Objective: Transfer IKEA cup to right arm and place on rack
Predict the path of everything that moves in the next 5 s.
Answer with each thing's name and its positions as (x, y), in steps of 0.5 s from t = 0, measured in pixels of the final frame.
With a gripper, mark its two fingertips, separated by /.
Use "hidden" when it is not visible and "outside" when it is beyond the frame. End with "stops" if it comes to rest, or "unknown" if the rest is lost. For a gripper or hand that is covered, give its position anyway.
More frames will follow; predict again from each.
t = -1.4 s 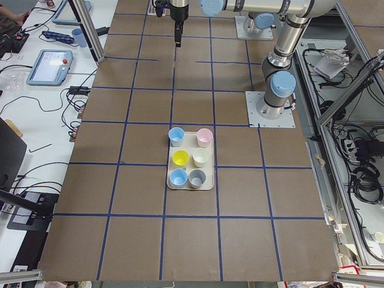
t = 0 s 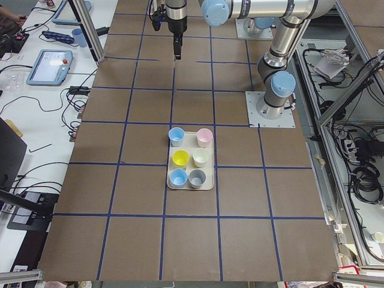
robot's left gripper: (179, 60)/(180, 46) (181, 87)/(182, 71) (186, 130)/(187, 112) (187, 170)/(190, 151) (188, 192)/(192, 172) (189, 195)/(192, 176) (189, 196)/(192, 177) (190, 195)/(194, 176) (192, 196)/(196, 177) (195, 197)/(199, 178) (196, 196)/(200, 178)

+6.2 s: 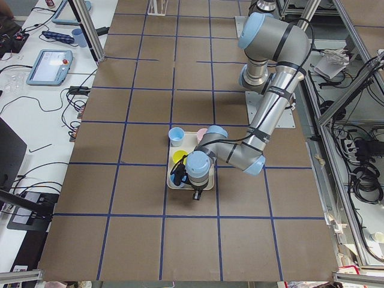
robot's left gripper: (199, 195)/(201, 184) (198, 192)/(200, 185) (199, 190)/(200, 185) (199, 188)/(199, 187) (200, 183)/(201, 183) (196, 170)/(196, 169) (184, 127)/(185, 127) (176, 76)/(176, 75) (177, 40)/(177, 40) (185, 13)/(185, 13) outside

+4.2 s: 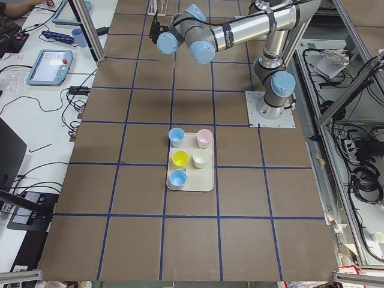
robot's left gripper: (180, 30)/(180, 29) (187, 6)/(187, 6) outside outside outside outside outside outside outside outside outside

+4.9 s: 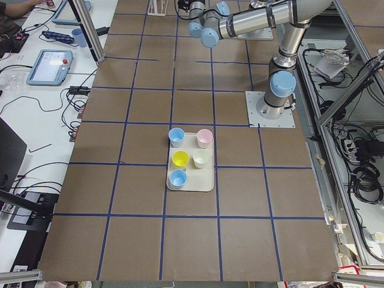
robot's left gripper: outside outside outside (193, 7)/outside (188, 34)/(191, 16) (180, 58)/(183, 42) (174, 53)/(178, 40) (178, 43)/(181, 32) (182, 41)/(184, 30) (180, 42)/(182, 30) (178, 44)/(180, 31)

